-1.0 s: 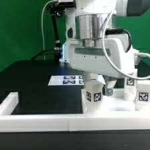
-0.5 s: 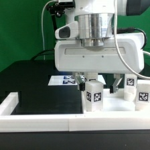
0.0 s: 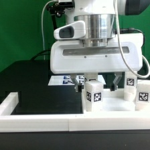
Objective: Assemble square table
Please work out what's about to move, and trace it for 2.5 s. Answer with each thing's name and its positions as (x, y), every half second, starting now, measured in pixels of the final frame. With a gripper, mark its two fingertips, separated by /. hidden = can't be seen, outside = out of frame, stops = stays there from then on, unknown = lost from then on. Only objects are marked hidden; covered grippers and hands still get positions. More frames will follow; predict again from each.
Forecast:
gripper: (82, 92)/(110, 91) (81, 91)/(107, 89) (86, 91)/(101, 89) (88, 90)/(101, 90) (89, 90)/(101, 91) (87, 90)/(101, 92)

